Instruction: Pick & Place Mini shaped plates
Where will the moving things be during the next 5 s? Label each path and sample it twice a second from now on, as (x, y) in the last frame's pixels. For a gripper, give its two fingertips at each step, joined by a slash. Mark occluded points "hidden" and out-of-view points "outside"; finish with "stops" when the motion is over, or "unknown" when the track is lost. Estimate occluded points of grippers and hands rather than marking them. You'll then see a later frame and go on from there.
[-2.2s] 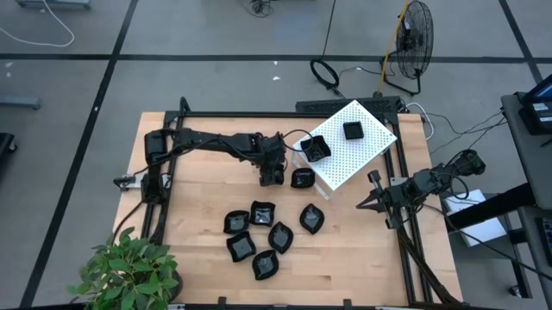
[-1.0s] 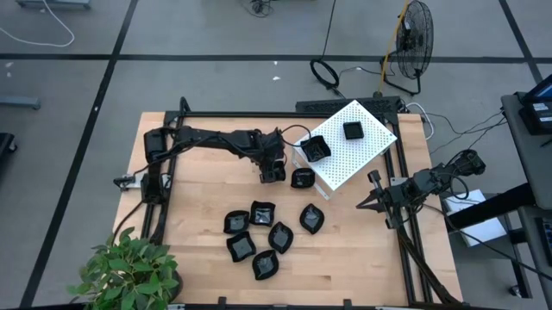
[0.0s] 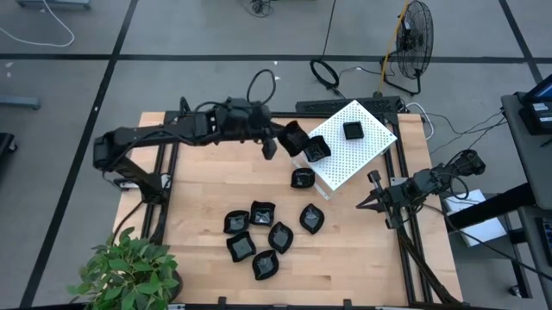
black square mini plate: (293, 138) (307, 141) (313, 145) (313, 148) stops
robot's left gripper: (287, 127)/(287, 127) (305, 129)/(305, 129) (307, 134)/(307, 135) (309, 133)/(309, 133) (292, 133)/(293, 137) (261, 184)/(262, 195) (264, 192)/(264, 202) (262, 195)/(262, 205) (262, 197)/(262, 206) (261, 200)/(260, 209) (262, 195)/(262, 204)

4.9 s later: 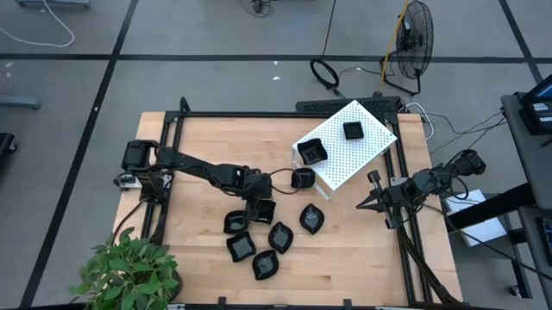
black square mini plate: (262, 211) (262, 211) (261, 212) (278, 198) (295, 183) (307, 169) (312, 155) (315, 147) stops
robot's left gripper: (262, 195)/(262, 205) (265, 195)/(265, 205) (265, 196)/(264, 206) (265, 198)/(265, 199) (279, 183)/(279, 183) (309, 139)/(309, 139) (309, 137)/(309, 137) (305, 138)/(305, 138) (305, 136)/(306, 138) (306, 134)/(309, 140) (305, 156)/(305, 162)

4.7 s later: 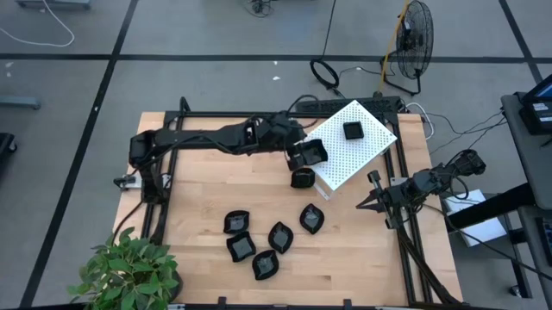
black square mini plate: (241, 246) (241, 246) (241, 246) (241, 246) (241, 246) (241, 246) (241, 246) (241, 246) (239, 246) (242, 244) (255, 239)
robot's left gripper: (307, 135)/(310, 141) (302, 170)/(302, 171) (308, 169)/(308, 170) (309, 159)/(309, 160) (279, 178)/(279, 179) (237, 207)/(237, 217) (237, 228)/(238, 237) (238, 234)/(238, 242) (238, 235)/(238, 238) (241, 234)/(241, 235) (255, 231)/(255, 231)

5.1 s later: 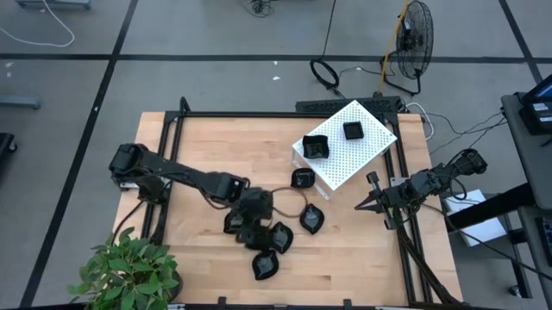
black square mini plate: (258, 238) (288, 177) (309, 139) (315, 139) (316, 145) stops
robot's left gripper: (261, 224)/(261, 224) (297, 164)/(297, 164) (308, 127)/(308, 127) (310, 126)/(311, 126) (313, 123)/(314, 124) (312, 119)/(314, 124) (258, 136)/(261, 145) (238, 189)/(240, 196) (228, 200)/(231, 206) (228, 209)/(230, 214) (232, 216)/(233, 218)

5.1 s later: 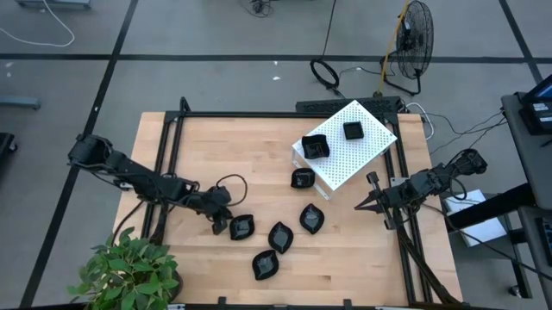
black leaf-shaped mini plate: (241, 227) (241, 227) (241, 226) (240, 225) (251, 215) (272, 161) (277, 122) (285, 127) (287, 133) stops
robot's left gripper: (233, 215)/(234, 218) (239, 212)/(240, 219) (234, 216)/(237, 223) (234, 216)/(236, 221) (243, 210)/(243, 211) (267, 149)/(267, 149) (268, 115)/(268, 115) (277, 117)/(277, 117) (279, 122)/(279, 123) stops
robot's right gripper: (356, 209)/(356, 209) (356, 209)/(356, 209) (356, 209)/(356, 209) (356, 209)/(356, 209) (356, 209)/(356, 209) (356, 209)/(356, 209) (357, 208)/(357, 208) (356, 207)/(356, 207) (356, 198)/(356, 198) (341, 164)/(345, 155) (303, 141)/(312, 128)

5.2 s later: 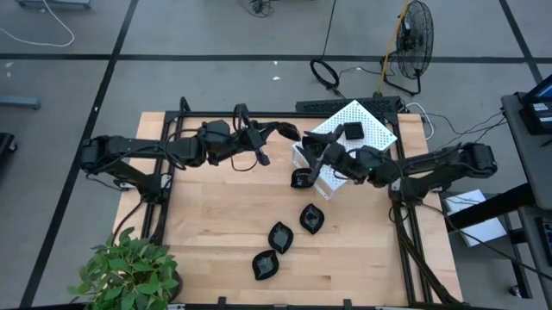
black leaf-shaped mini plate: (288, 131) (289, 129) (291, 129) (298, 139) (332, 150) (345, 154) (343, 155) stops
robot's left gripper: (280, 121)/(280, 121) (280, 121)/(280, 121) (282, 124)/(283, 126) (279, 130)/(284, 145) (263, 131)/(270, 145) (262, 130)/(269, 144) (261, 130)/(268, 144) (266, 135)/(271, 150) (285, 161)/(285, 175) (294, 168)/(295, 180) (291, 168)/(293, 179)
robot's right gripper: (297, 144)/(305, 132) (299, 137)/(305, 129) (304, 130)/(304, 129) (305, 130)/(305, 130) (343, 138)/(343, 138) (355, 149)/(355, 149) (355, 150)/(356, 148) (350, 146)/(354, 139) (331, 145)/(334, 137) (327, 152)/(330, 144) (327, 151)/(329, 143)

